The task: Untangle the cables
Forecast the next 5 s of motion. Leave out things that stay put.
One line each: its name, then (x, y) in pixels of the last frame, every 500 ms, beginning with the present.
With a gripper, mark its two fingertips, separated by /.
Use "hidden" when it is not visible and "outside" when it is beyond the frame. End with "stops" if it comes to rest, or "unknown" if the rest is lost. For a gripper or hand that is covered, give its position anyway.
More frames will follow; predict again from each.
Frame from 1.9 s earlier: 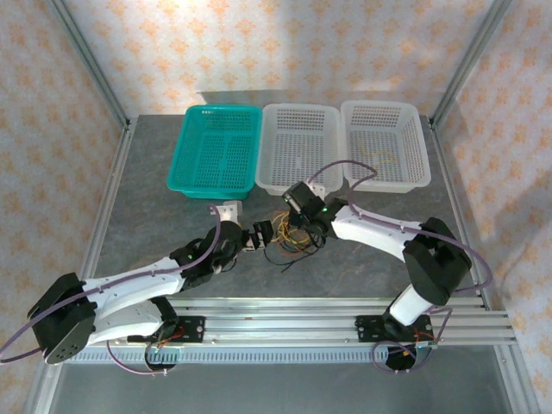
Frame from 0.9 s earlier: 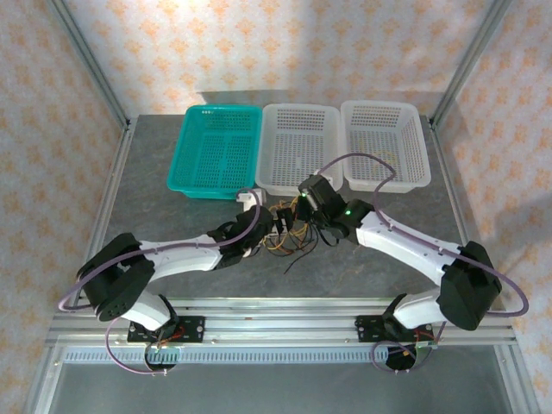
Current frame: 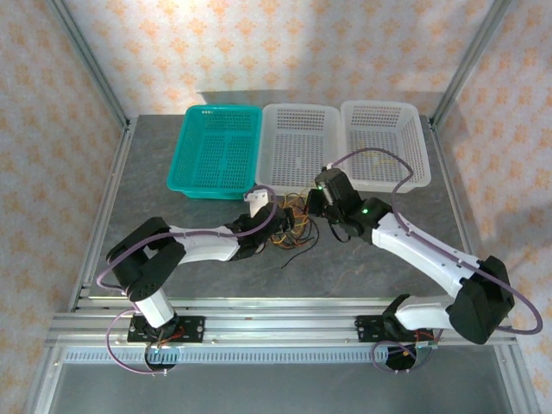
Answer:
yellow cable: (300, 198) (306, 192) (314, 187) (326, 181) (339, 175) (346, 169) (345, 168) (341, 170) (353, 162) (374, 148) (376, 146)
robot's left gripper: (257, 216)/(286, 212) (256, 217)/(284, 212) (256, 217)/(284, 213) (255, 218)/(284, 214) (253, 221)/(281, 217) (252, 222)/(280, 219) (263, 217)/(291, 218) (261, 210)/(289, 211) (277, 179)/(307, 182) (302, 157)/(332, 160) (311, 150)/(341, 152)
robot's right gripper: (312, 198)/(312, 198) (319, 195)/(319, 195) (330, 190)/(330, 190) (348, 183)/(348, 183) (370, 175)/(370, 175) (377, 168)/(377, 168) (377, 166)/(377, 166) (369, 169)/(369, 169) (378, 161)/(378, 161) (426, 143)/(426, 143) (423, 131)/(423, 131)

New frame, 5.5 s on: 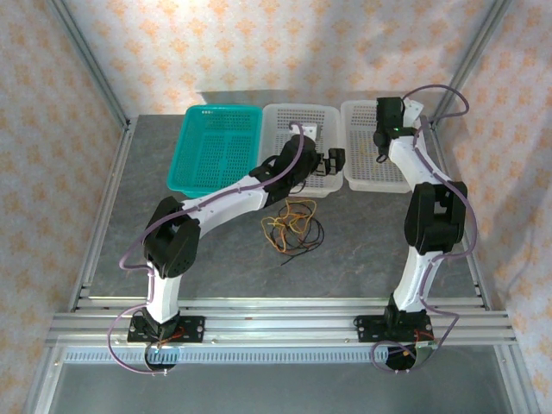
robot's left gripper: (309, 150)/(339, 151) (305, 158)/(334, 160) (293, 162)/(322, 164) (270, 190)/(299, 192) (255, 220)/(283, 220) (248, 233)/(274, 229) (246, 229)/(269, 222) (246, 229)/(269, 222) (246, 229)/(269, 223) (247, 229)/(270, 223) (253, 224)/(277, 218)
robot's right gripper: (404, 132)/(405, 132) (393, 129)/(399, 132) (397, 128)/(403, 132) (360, 160)/(366, 163) (319, 195)/(325, 196) (295, 213)/(299, 214) (290, 211)/(296, 214) (287, 211)/(293, 214) (285, 209)/(290, 212) (287, 210)/(287, 210) (294, 203)/(294, 203)

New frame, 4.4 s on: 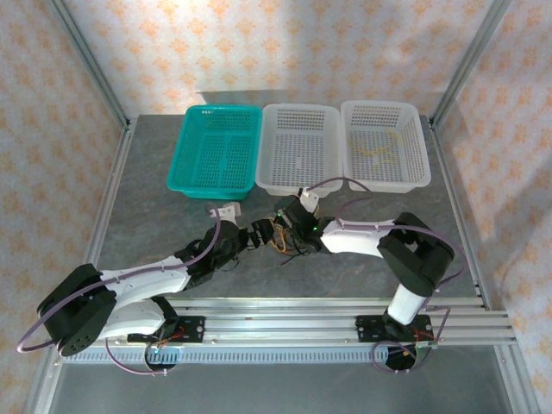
yellow cable: (300, 216) (298, 213) (301, 208) (302, 208) (304, 205) (310, 201) (310, 201) (306, 200) (302, 200) (299, 201) (297, 199)
thin red cable: hidden (297, 218) (299, 216) (301, 216) (303, 216) (308, 215) (309, 215) (305, 215) (302, 216) stops
robot's left gripper: (247, 229)/(270, 223) (252, 224)/(276, 219) (261, 220)/(286, 216) (266, 216)/(291, 214) (271, 213)/(296, 210) (267, 220)/(292, 217) (261, 216)/(286, 215) (260, 197)/(282, 202) (276, 204)/(293, 212) (279, 201)/(294, 209) (287, 206)/(287, 206)
robot's right gripper: (287, 211)/(287, 211) (292, 203)/(292, 203) (297, 197)/(297, 197) (300, 198)/(300, 198) (303, 193)/(303, 193) (313, 188)/(313, 188) (315, 186)/(315, 186) (305, 187)/(305, 187) (293, 191)/(293, 191) stops

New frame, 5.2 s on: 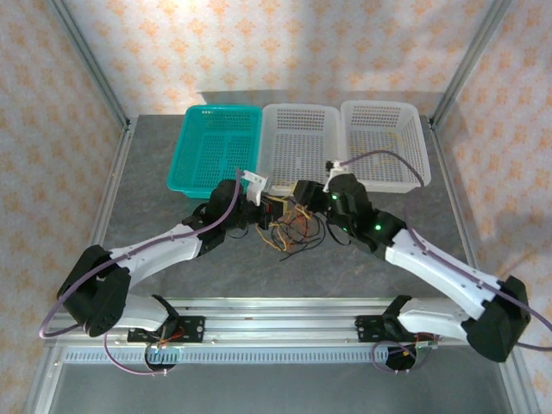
yellow cable: (296, 198) (296, 191) (299, 188) (301, 191) (303, 189) (310, 182) (332, 177) (375, 161) (384, 154) (382, 158) (384, 160)
robot's left gripper: (287, 204)/(287, 204) (286, 200)/(286, 200) (289, 197)/(289, 197) (291, 199)/(291, 199) (291, 199)/(291, 199) (286, 193)/(294, 200) (283, 167)/(302, 177) (304, 150)/(325, 158) (323, 141)/(345, 146) (329, 142)/(351, 147) (325, 153)/(347, 158)
robot's right gripper: (298, 184)/(308, 186) (318, 188)/(332, 193) (313, 179)/(327, 184) (312, 172)/(323, 175) (316, 177)/(321, 179) (330, 170)/(330, 170) (361, 166)/(361, 166) (406, 160)/(406, 160) (416, 146)/(416, 146) (399, 144)/(403, 148) (397, 140)/(411, 152)

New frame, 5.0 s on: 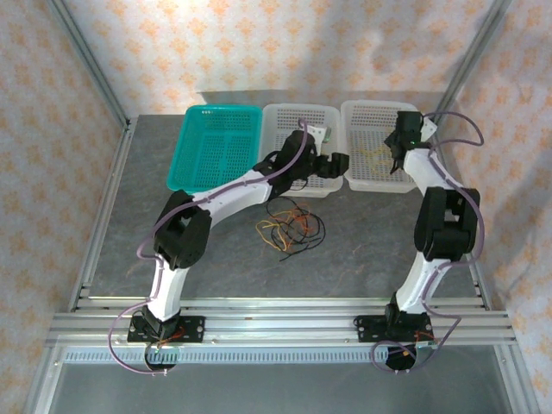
thin red cable: (299, 218) (299, 218) (299, 218) (299, 218) (299, 218) (297, 218) (296, 214) (298, 207) (309, 191) (325, 156) (330, 156)
robot's left gripper: (324, 153)/(346, 158) (300, 157)/(323, 161) (262, 179)/(285, 181) (242, 219)/(262, 216) (250, 224)/(268, 221) (252, 225)/(270, 222) (256, 213)/(281, 209) (263, 215)/(289, 211) (261, 222)/(288, 220) (261, 223)/(288, 221) (264, 204)/(292, 205)
robot's right gripper: (397, 140)/(411, 152) (374, 150)/(389, 161) (330, 181)/(347, 193) (296, 212)/(313, 217) (285, 212)/(299, 214) (296, 216)/(297, 216) (298, 204)/(298, 204) (301, 197)/(301, 197) (315, 178)/(315, 178) (346, 151)/(346, 151) (351, 147)/(351, 147)

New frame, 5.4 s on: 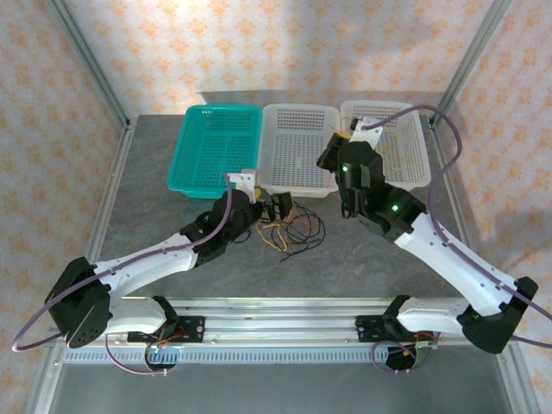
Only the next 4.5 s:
thin red cable: (335, 155) (314, 146) (303, 152) (298, 160) stops
robot's left gripper: (260, 191)/(288, 193) (256, 161)/(284, 158) (251, 153)/(278, 148) (254, 159)/(280, 154) (252, 166)/(279, 161) (244, 179)/(271, 176) (250, 205)/(277, 204) (243, 223)/(268, 220) (243, 222)/(267, 217) (241, 223)/(263, 218)
robot's right gripper: (340, 134)/(340, 134) (331, 116)/(331, 116) (313, 120)/(313, 120) (296, 136)/(300, 137) (290, 137)/(301, 139) (297, 151)/(306, 152) (297, 188)/(302, 188) (292, 211)/(298, 210) (287, 219)/(293, 216) (283, 220)/(291, 217)

